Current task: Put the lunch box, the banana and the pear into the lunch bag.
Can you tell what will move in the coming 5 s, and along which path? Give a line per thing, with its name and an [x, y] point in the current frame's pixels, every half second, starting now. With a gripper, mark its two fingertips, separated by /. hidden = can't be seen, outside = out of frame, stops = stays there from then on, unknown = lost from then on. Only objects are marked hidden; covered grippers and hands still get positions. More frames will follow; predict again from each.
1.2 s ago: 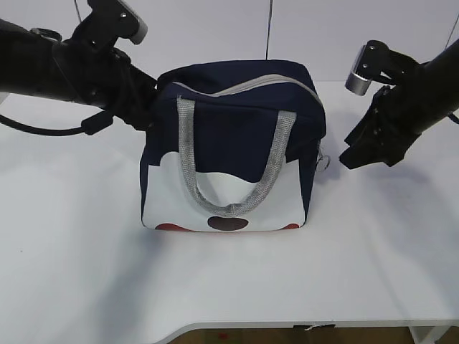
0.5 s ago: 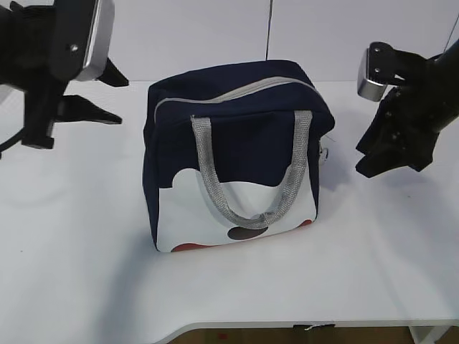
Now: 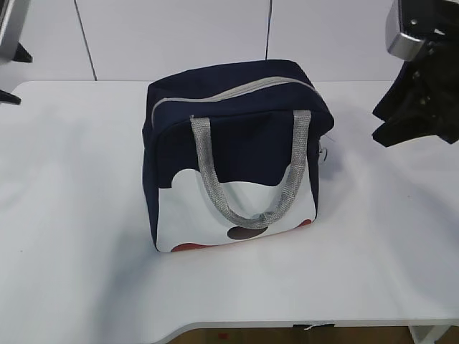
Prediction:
robot's left gripper: [32, 60]/[23, 97] outside outside outside outside outside outside outside stops
robot's right gripper: [378, 141]/[377, 118] [406, 99]/[410, 74] [448, 18]/outside outside outside stops

